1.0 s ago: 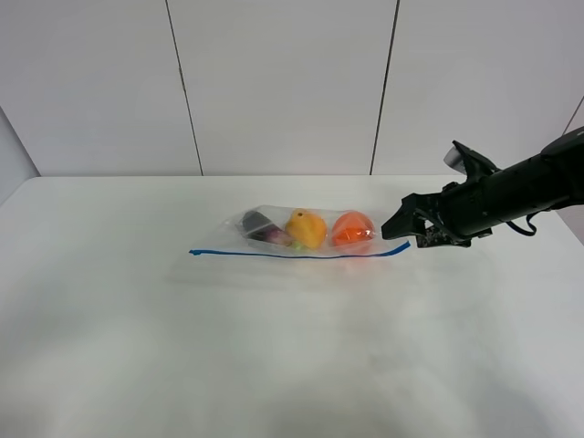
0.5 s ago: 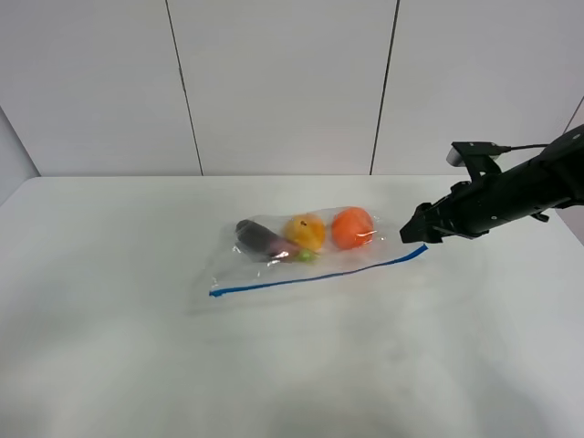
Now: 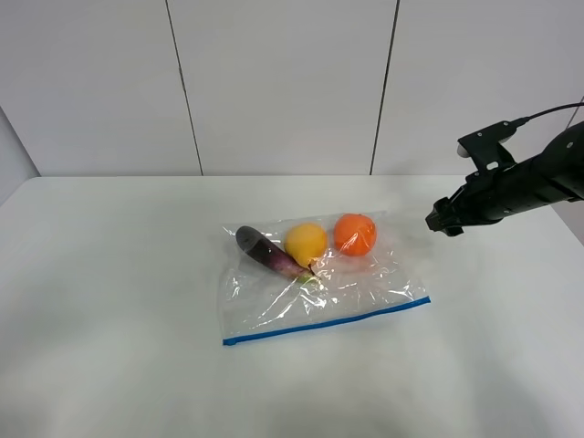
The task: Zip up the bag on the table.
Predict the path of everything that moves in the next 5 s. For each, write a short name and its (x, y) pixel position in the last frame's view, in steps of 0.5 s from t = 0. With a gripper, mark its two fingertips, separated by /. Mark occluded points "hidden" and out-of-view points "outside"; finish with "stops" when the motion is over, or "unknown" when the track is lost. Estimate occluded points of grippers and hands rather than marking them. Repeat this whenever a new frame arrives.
black robot gripper: (430, 226)/(450, 235) (431, 218)/(447, 224) (442, 221)/(456, 224) (455, 192)/(472, 199) (476, 162)/(503, 170) (506, 143)/(542, 155) outside outside outside outside outside

